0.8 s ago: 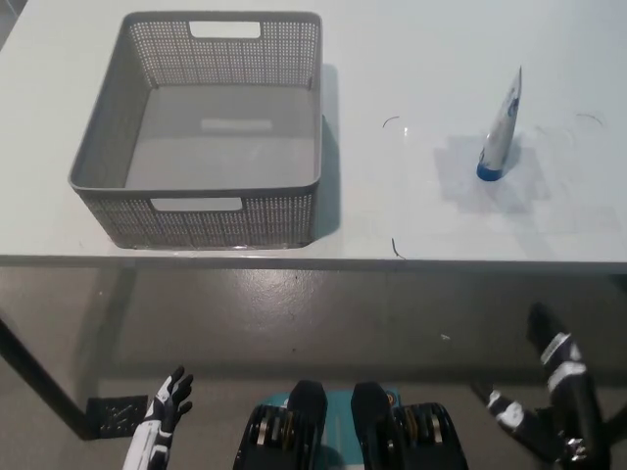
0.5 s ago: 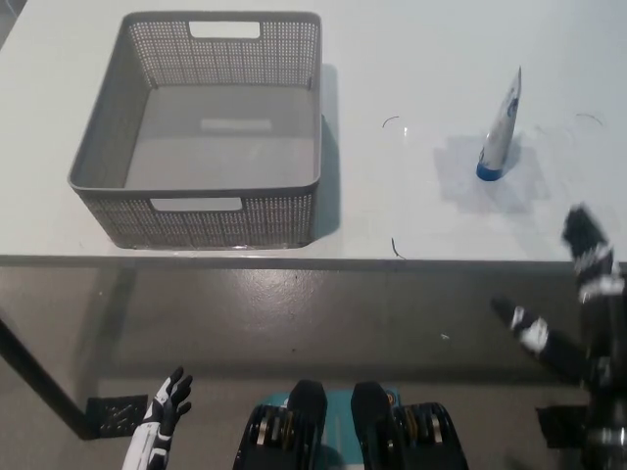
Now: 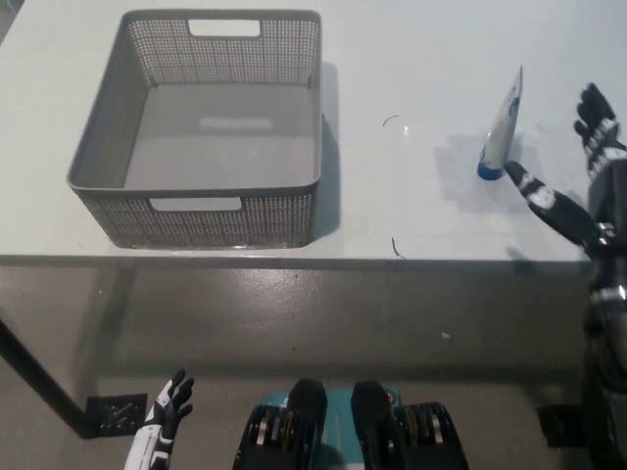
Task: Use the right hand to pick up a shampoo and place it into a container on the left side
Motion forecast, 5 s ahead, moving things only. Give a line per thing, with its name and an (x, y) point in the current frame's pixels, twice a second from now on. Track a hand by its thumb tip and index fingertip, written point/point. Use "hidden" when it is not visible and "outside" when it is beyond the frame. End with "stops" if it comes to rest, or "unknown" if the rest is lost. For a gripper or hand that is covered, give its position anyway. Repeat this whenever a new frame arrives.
white shampoo tube with blue cap: (502, 131) (502, 131) (503, 133) (526, 136) (534, 134) (476, 42) (295, 37) (214, 73) (233, 86) (218, 131) (183, 198)
left robot hand: (183, 371)/(192, 379) (185, 372)/(194, 380) (186, 372)/(195, 380) (186, 371)/(195, 380) (187, 369)/(196, 378) (187, 368)/(197, 376) (193, 363)/(202, 372) (199, 360)/(208, 369) (204, 356)/(214, 366) (211, 355)/(221, 368) (218, 355)/(232, 373)
right robot hand: (508, 165)/(592, 85) (469, 115)/(535, 68) (478, 124)/(526, 97) (494, 145)/(497, 122) (504, 135)/(511, 109) (443, 40)/(452, 21) (263, 30)/(252, 16) (189, 74)/(170, 51) (212, 91)/(196, 64) (206, 82)/(219, 45) (186, 64)/(243, 19)

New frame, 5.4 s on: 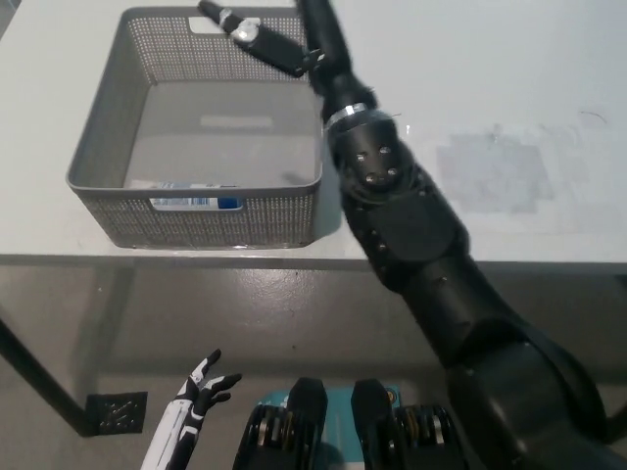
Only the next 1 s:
left robot hand: (218, 351)/(241, 376) (218, 352)/(224, 361) (203, 346)/(211, 354)
right robot hand: (202, 5)/(281, 0) (362, 69)/(429, 0) (492, 288)/(559, 205)

